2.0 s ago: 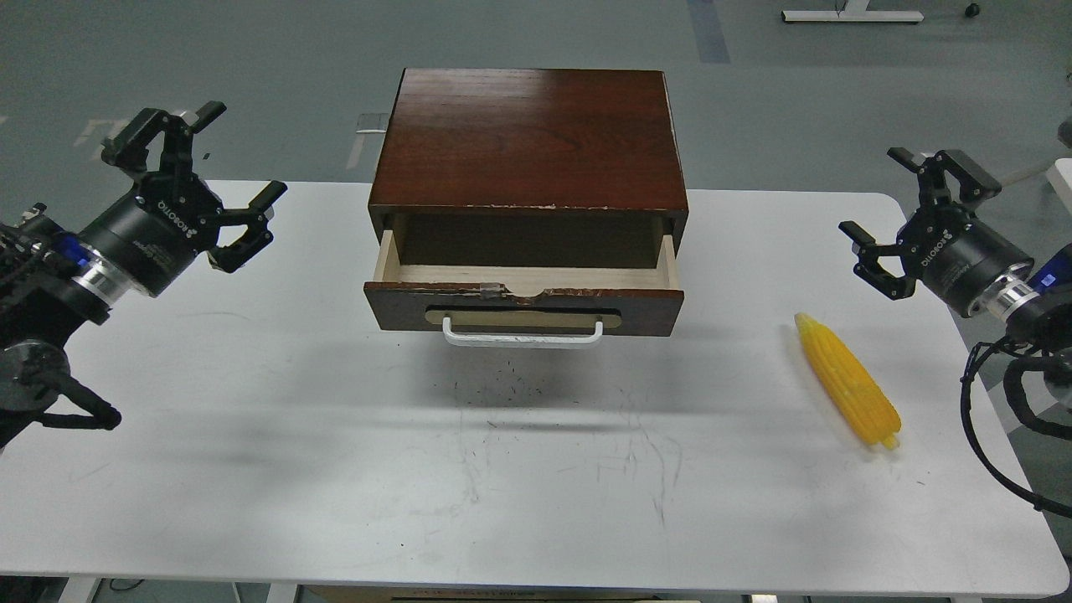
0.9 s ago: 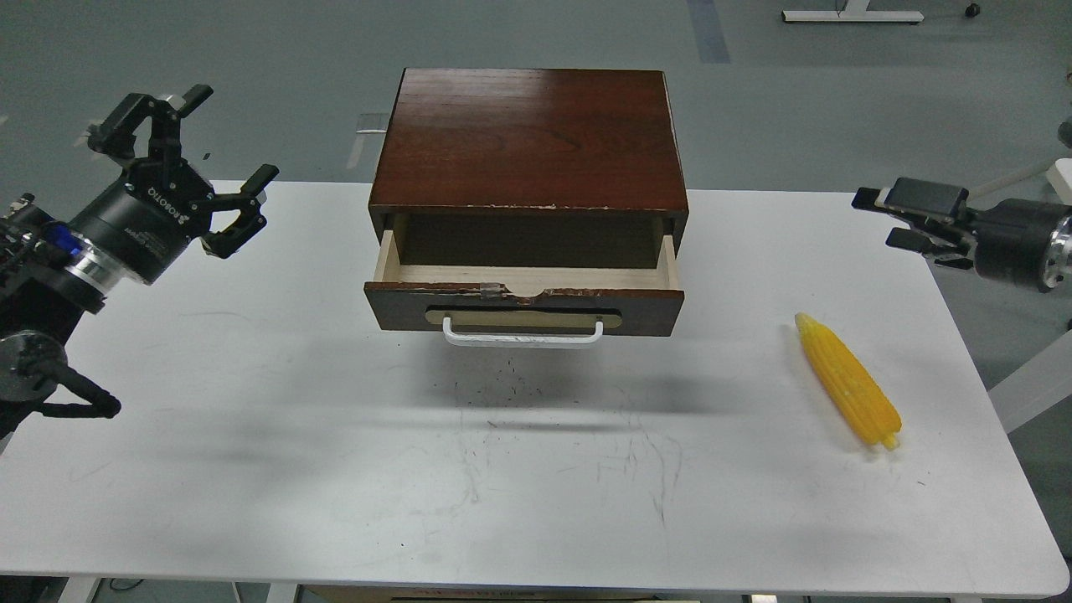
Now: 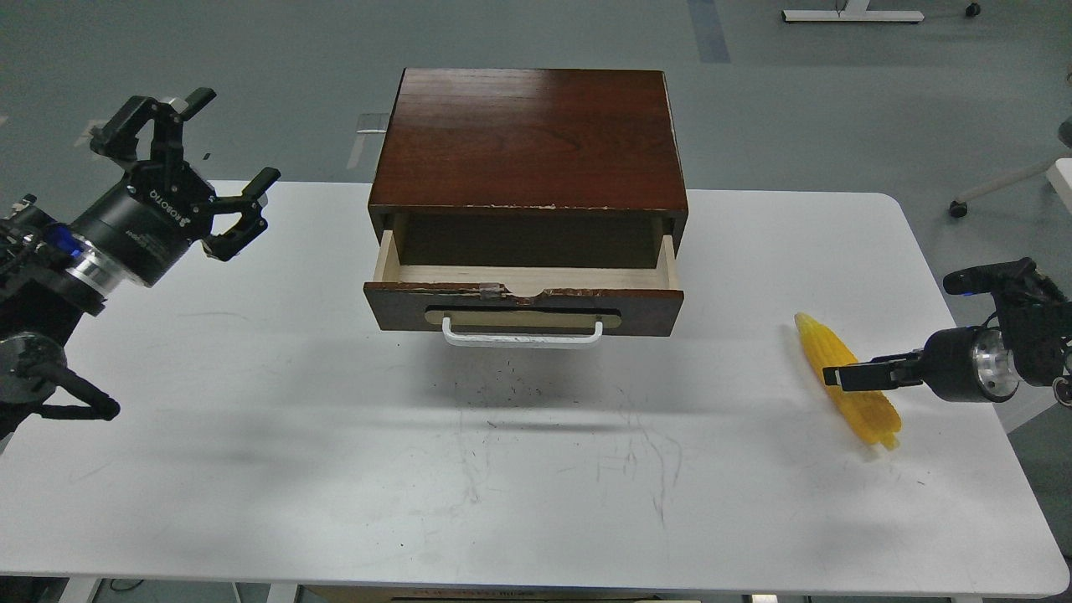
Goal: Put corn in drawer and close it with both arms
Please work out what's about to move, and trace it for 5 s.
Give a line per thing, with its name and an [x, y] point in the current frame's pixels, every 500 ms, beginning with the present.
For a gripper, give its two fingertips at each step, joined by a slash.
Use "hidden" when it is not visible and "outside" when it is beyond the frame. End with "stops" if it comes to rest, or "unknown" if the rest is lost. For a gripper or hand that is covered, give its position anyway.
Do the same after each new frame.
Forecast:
yellow corn cob: [848, 380] [851, 379] [814, 200] [615, 125] [504, 205] [510, 239] [523, 265] stops
robot's left gripper: [193, 74]/[260, 148] [193, 74]/[260, 147] [193, 72]/[260, 145] [191, 70]/[258, 144] [183, 67]/[251, 142] [180, 67]/[248, 142] [178, 67]/[246, 142] [188, 71]/[254, 146] [192, 74]/[256, 148] [212, 67]/[266, 143] [481, 93]/[471, 127]
robot's right gripper: [832, 362]/[882, 353] [849, 383]/[865, 379] [820, 213]/[834, 208] [627, 137]/[639, 124] [546, 215]/[550, 195] [545, 256]/[551, 212] [540, 264]/[549, 202] [527, 106]/[578, 61] [759, 6]/[762, 68] [866, 99]/[824, 168] [868, 124]/[828, 190]

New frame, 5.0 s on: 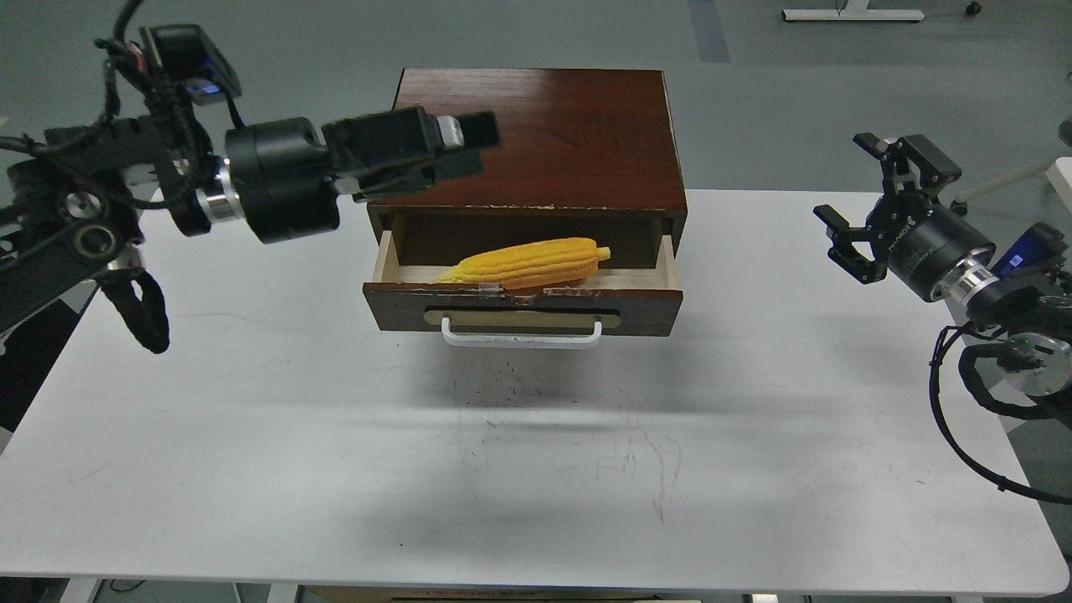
yellow corn cob: [526, 265] [526, 265] [526, 265] [526, 265] [526, 265] [524, 263] [523, 250] [524, 239] [524, 228] hidden hidden
wooden drawer with white handle: [524, 281] [524, 281] [524, 281] [524, 281] [524, 281] [523, 280] [523, 267] [524, 257] [526, 246] [526, 234] [526, 231]
robot's left gripper: [490, 104]/[478, 133] [571, 324]/[571, 324] [534, 376]/[534, 376] [517, 347]/[517, 347] [506, 341]/[506, 341] [496, 336]/[496, 336] [489, 317]/[489, 317] [483, 301]/[483, 301] [485, 286]/[485, 286] [483, 260]/[483, 260] [479, 255]/[479, 255]
robot's right gripper: [868, 124]/[829, 191] [869, 136]/[831, 201] [869, 143]/[832, 208] [866, 150]/[830, 214] [867, 150]/[830, 214] [869, 154]/[833, 218] [872, 157]/[836, 221] [875, 160]/[839, 224] [887, 164]/[850, 227] [893, 169]/[857, 232] [900, 170]/[863, 233]

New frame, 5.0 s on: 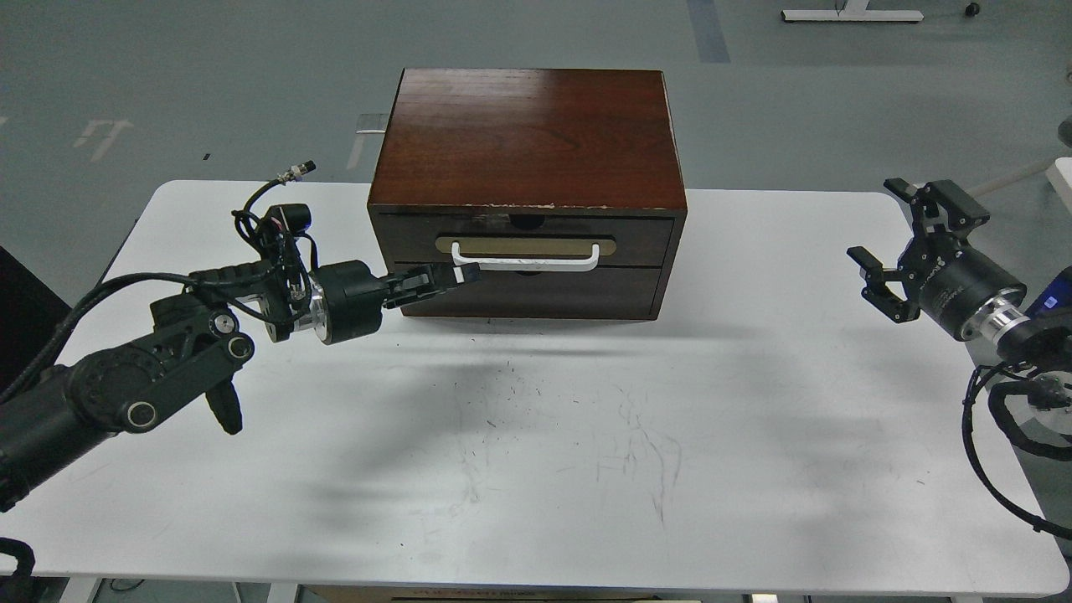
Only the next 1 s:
robot's left gripper: [479, 255]/[479, 255] [475, 271]/[465, 279] [334, 135]/[360, 203]

